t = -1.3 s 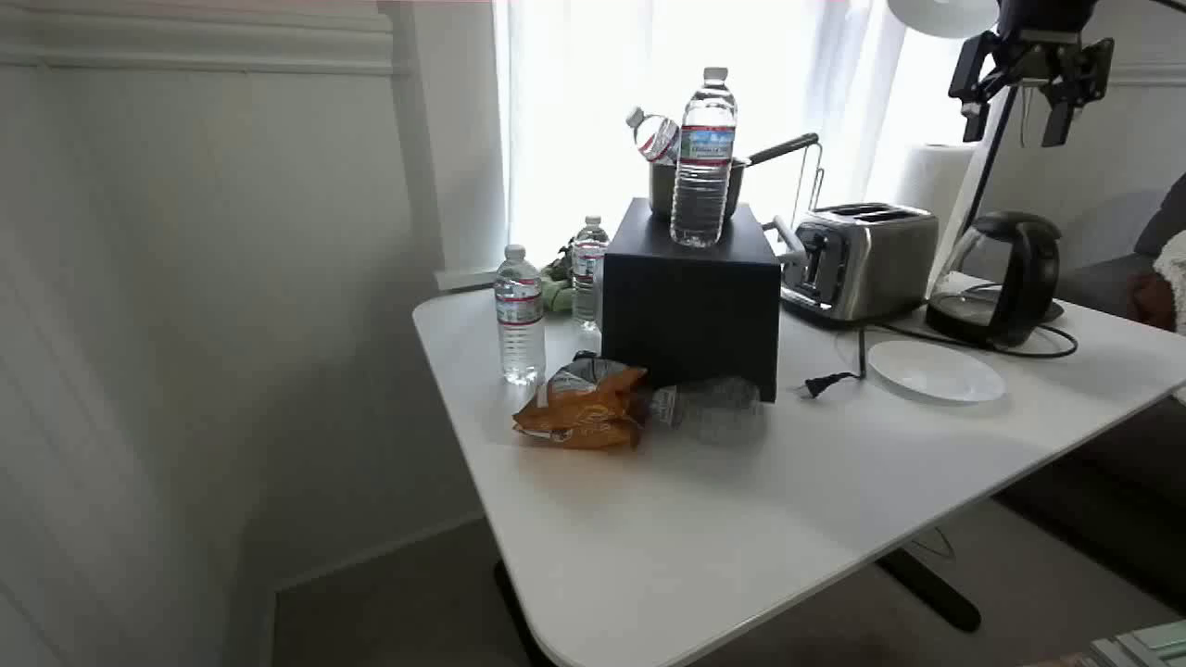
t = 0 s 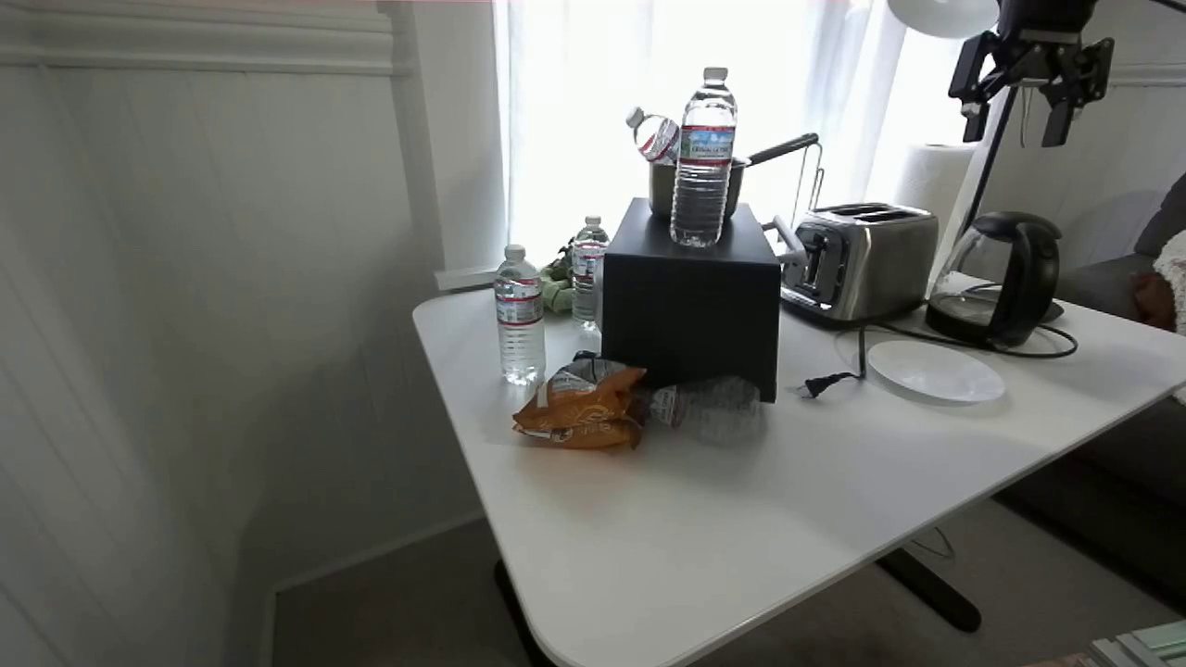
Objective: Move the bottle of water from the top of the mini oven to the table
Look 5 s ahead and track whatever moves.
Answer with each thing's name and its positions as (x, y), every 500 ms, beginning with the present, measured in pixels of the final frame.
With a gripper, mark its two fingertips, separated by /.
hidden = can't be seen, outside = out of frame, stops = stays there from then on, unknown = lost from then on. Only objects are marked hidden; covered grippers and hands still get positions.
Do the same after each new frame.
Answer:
clear plastic water bottle: (704, 161) (704, 161) (704, 161) (704, 161) (704, 161) (704, 161) (704, 161) (699, 146) (692, 125) (682, 107) (628, 132)
gripper: (1048, 146)/(973, 143) (1001, 96)/(928, 92) (899, 11)/(826, 11) (778, 38)/(713, 35) (732, 45)/(668, 38) (739, 57)/(677, 52) (730, 71)/(689, 69) (726, 82)/(698, 81) (723, 75)/(702, 77) (700, 19)/(680, 20) (654, 33)/(638, 33)

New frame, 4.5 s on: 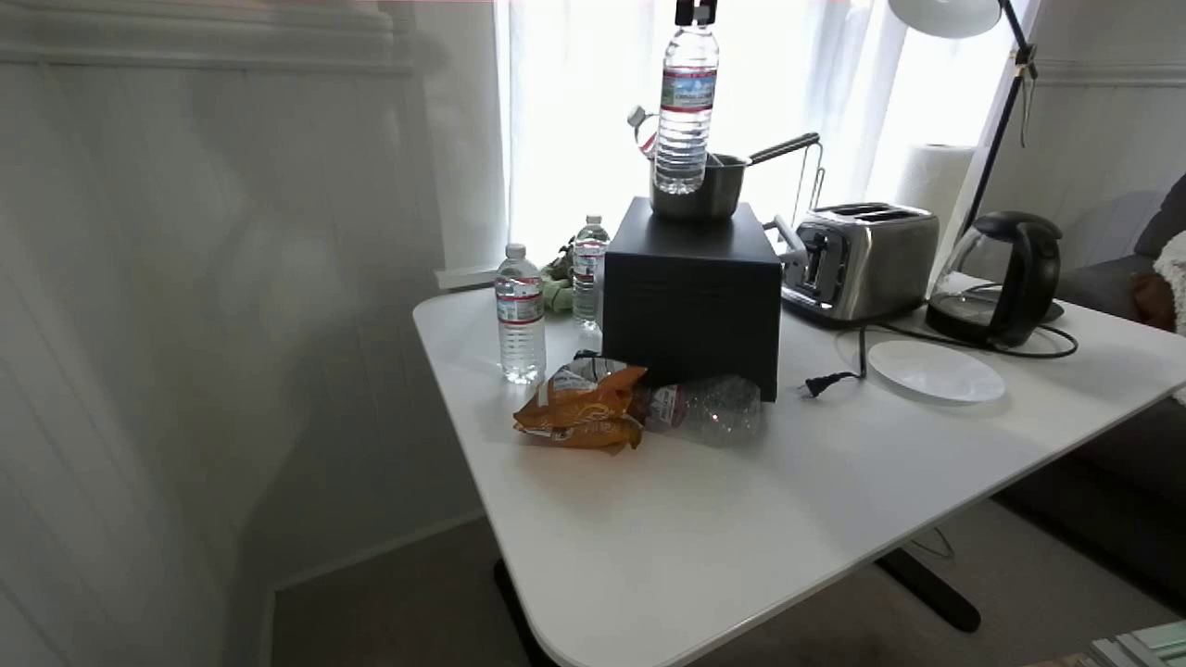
clear plastic water bottle: (686, 106) (631, 131) (577, 156) (545, 179) (556, 214) (562, 256) (558, 269) (551, 293) stops
gripper: (703, 21)/(683, 22) (658, 31)/(641, 31) (584, 60)/(571, 58) (559, 108)/(547, 107) (571, 158)/(561, 160) (567, 198)/(559, 202) (563, 218)/(557, 223) (562, 216)/(555, 223) (573, 186)/(556, 194) (602, 121)/(561, 106) (673, 39)/(611, 16)

